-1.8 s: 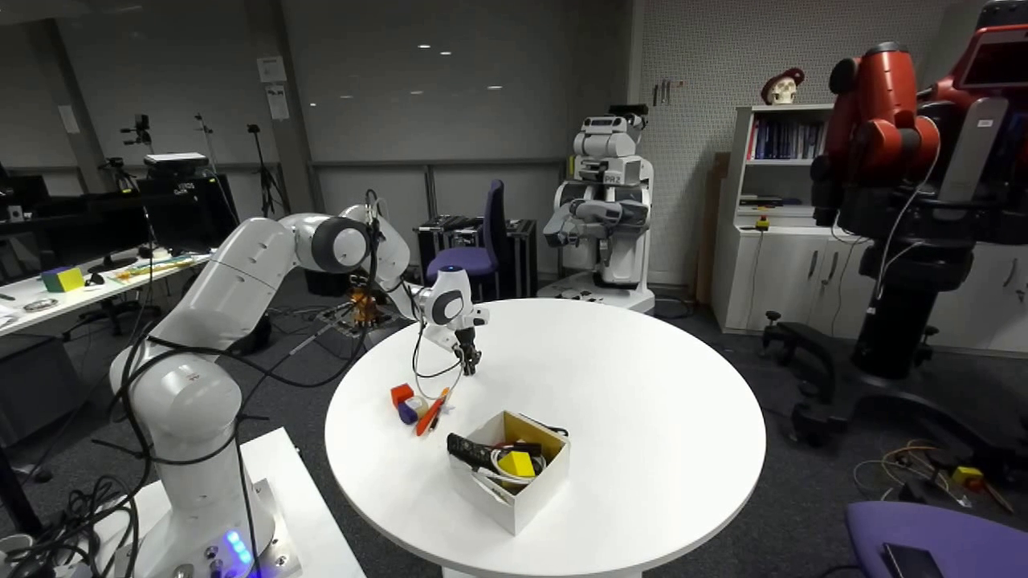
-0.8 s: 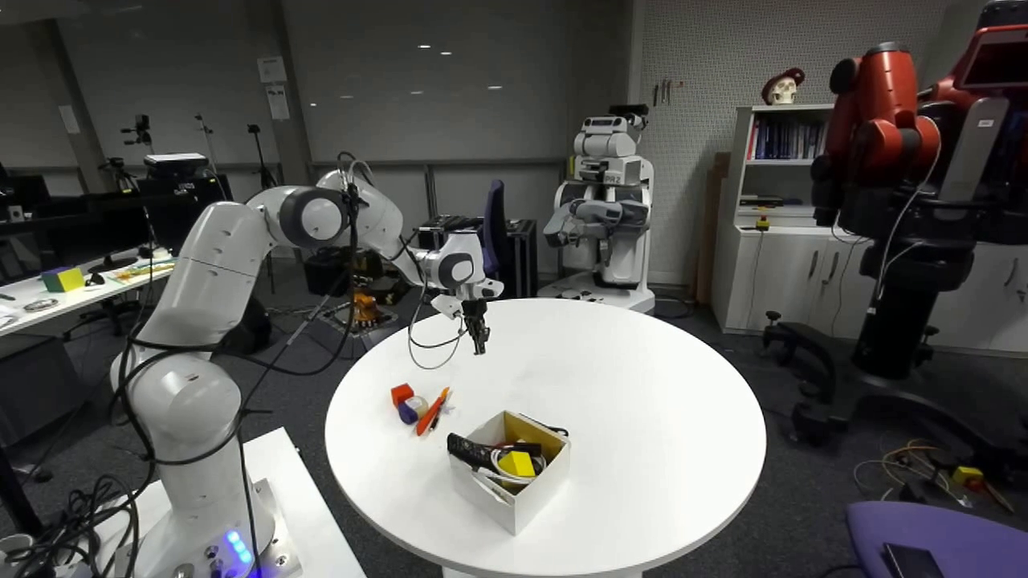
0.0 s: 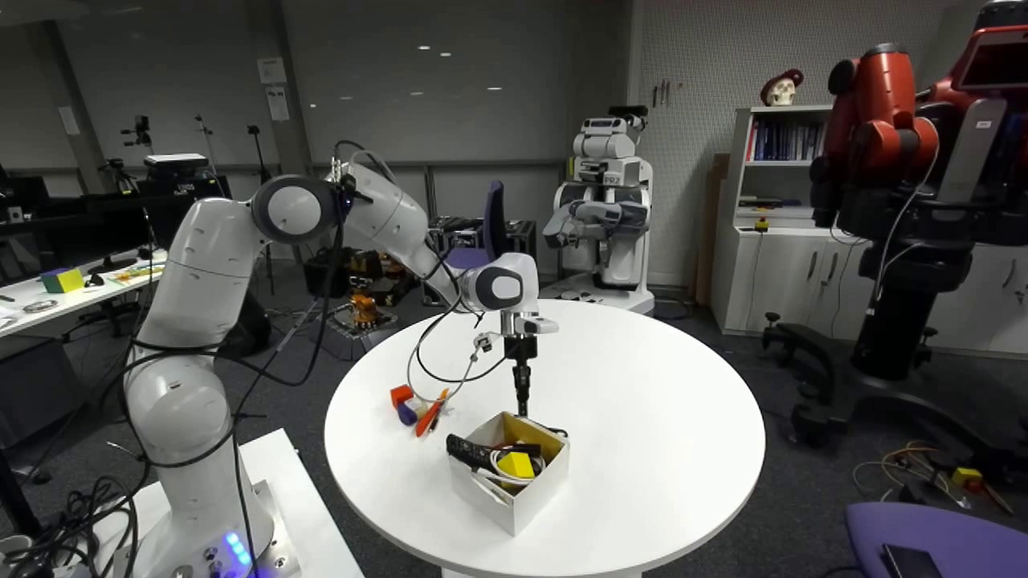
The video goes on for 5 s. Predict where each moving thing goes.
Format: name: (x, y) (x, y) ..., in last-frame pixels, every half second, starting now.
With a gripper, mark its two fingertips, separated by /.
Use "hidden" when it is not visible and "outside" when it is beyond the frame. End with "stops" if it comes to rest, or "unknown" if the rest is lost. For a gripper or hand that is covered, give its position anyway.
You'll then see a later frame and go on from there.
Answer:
small dark object: (522, 409) (519, 433) (519, 441) stops
gripper: (525, 417)/(525, 416) (520, 445)/(520, 443) (521, 424)/(519, 418) (495, 376)/(490, 364) (465, 355)/(454, 339) (451, 363)/(431, 348) (450, 382)/(423, 371) (456, 384)/(427, 375) (459, 383)/(431, 375) stops

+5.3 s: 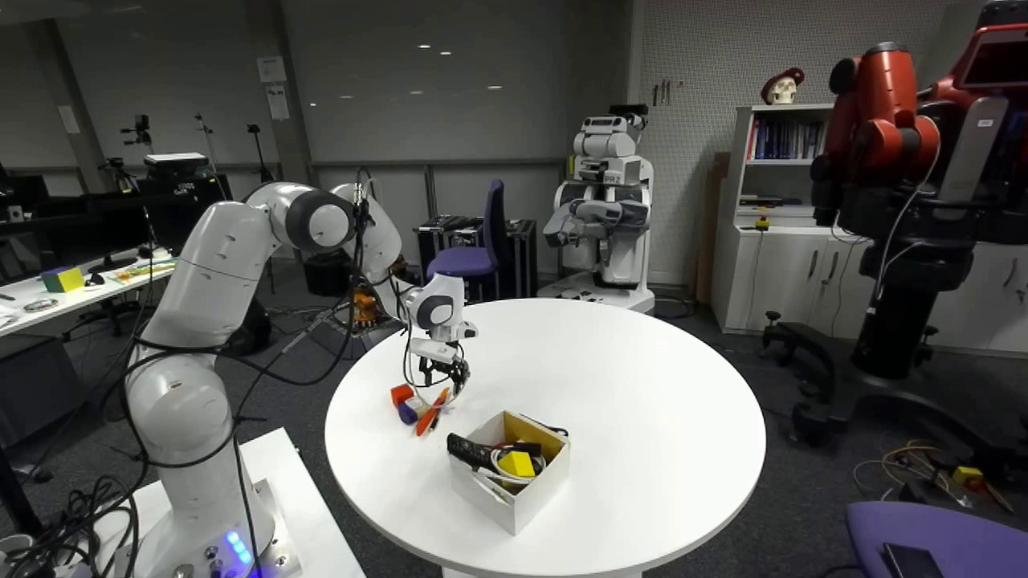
orange plastic knife: (432, 411) (432, 411) (431, 409) (431, 405) (432, 379) (466, 380) (488, 386) (507, 392) (527, 398) (525, 408) (522, 418)
gripper: (456, 394)/(431, 387) (454, 398)/(437, 394) (446, 397)/(445, 397) (446, 392)/(445, 391) (453, 367)/(452, 366) (486, 367)/(486, 366) (522, 388)/(522, 386) (541, 391)/(541, 390) (548, 399)/(548, 397) (550, 409)/(550, 408) (547, 416)/(547, 415)

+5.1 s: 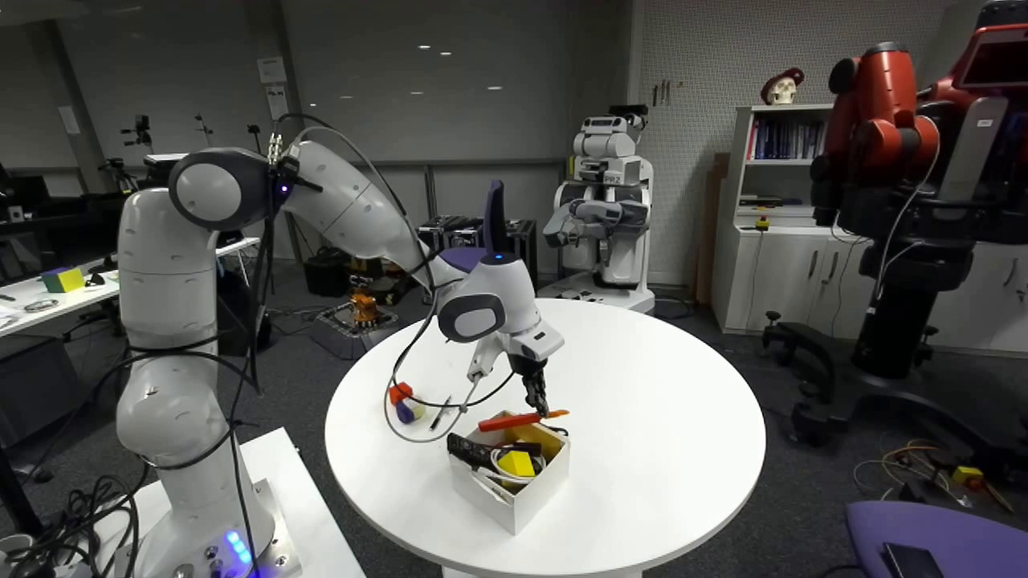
gripper: (545, 416)/(545, 415) (537, 418)/(537, 414) (525, 407)/(524, 386) (472, 374)/(462, 350) (439, 387)/(424, 367) (441, 411)/(428, 392) (454, 409)/(445, 388) (447, 411)/(443, 390) (446, 411)/(444, 391) (451, 414)/(449, 394) (456, 418)/(454, 402)

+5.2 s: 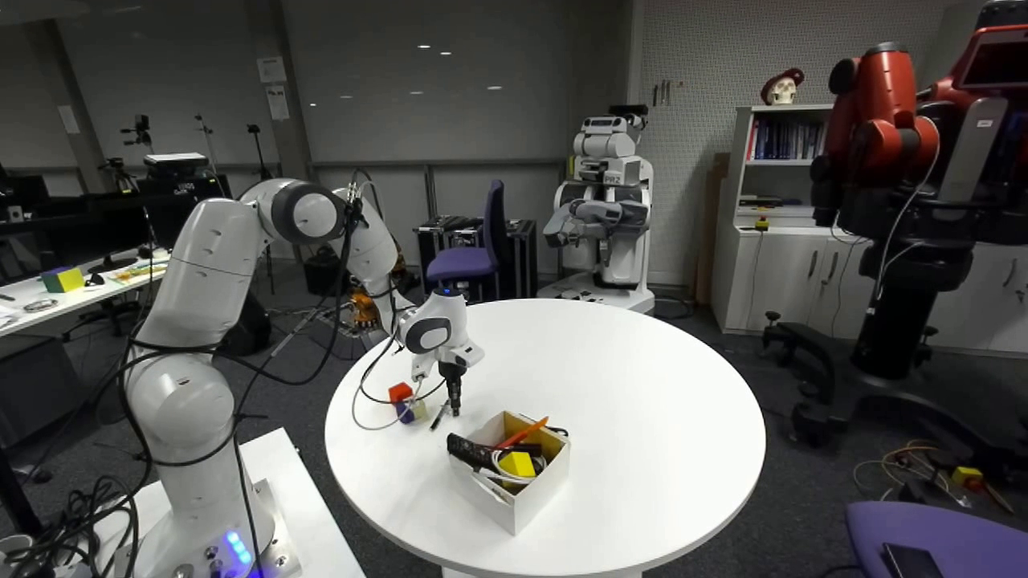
small translucent white object: (450, 409) (464, 390) (480, 374) (487, 396) (494, 424) hidden hidden hidden hidden hidden hidden
gripper: (457, 414)/(456, 404) (460, 402)/(460, 402) (488, 377)/(488, 377) (494, 405)/(494, 404) (503, 419)/(504, 414) (486, 400)/(485, 385) (456, 378)/(444, 361) (453, 397)/(430, 384) (455, 408)/(427, 398) (462, 407)/(433, 399) (464, 407)/(435, 399)

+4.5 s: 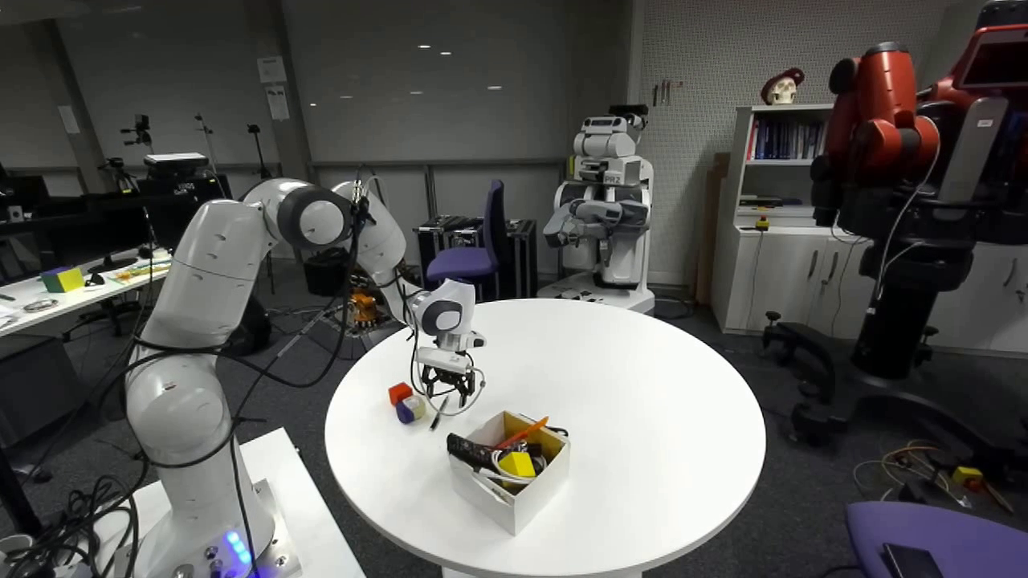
black pen: (440, 413) (440, 413) (440, 413) (440, 413) (440, 413) (440, 413) (440, 413) (450, 404) (463, 392) (480, 388) (500, 399)
gripper: (461, 407)/(432, 399) (464, 407)/(435, 399) (461, 405)/(432, 398) (457, 403)/(429, 396) (454, 402)/(428, 395) (458, 407)/(433, 401) (455, 402)/(446, 400) (452, 402)/(449, 402) (467, 386)/(464, 386) (505, 374)/(503, 373) (530, 385)/(528, 383)

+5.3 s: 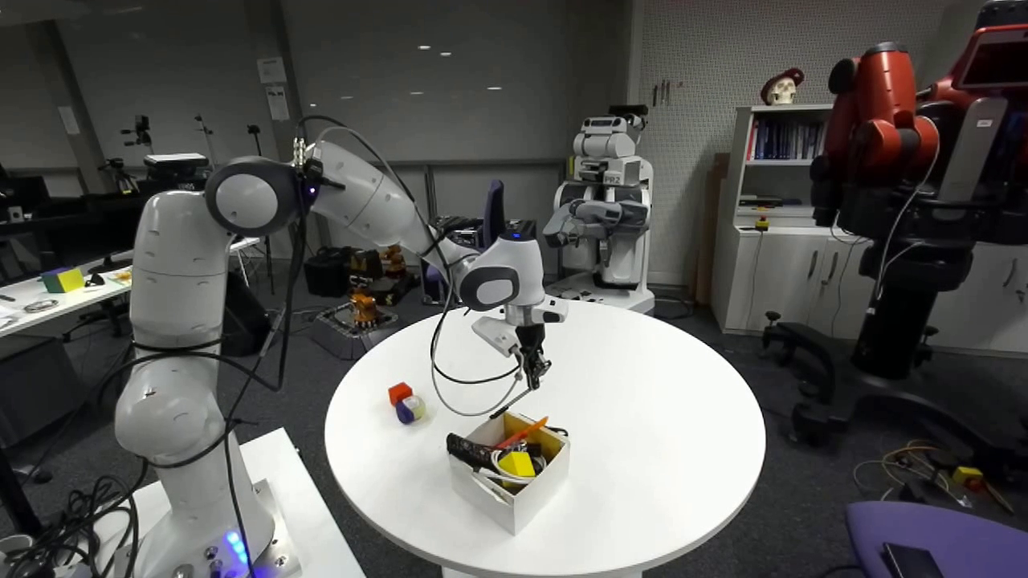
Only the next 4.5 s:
black pen: (512, 403) (502, 416) (500, 422) stops
gripper: (536, 389)/(534, 387) (525, 403)/(523, 401) (518, 411)/(516, 409) (523, 412)/(507, 401) (497, 392)/(473, 372) (447, 385)/(424, 364) (421, 383)/(402, 367) (425, 393)/(411, 380) (432, 403)/(418, 389) (427, 405)/(413, 391)

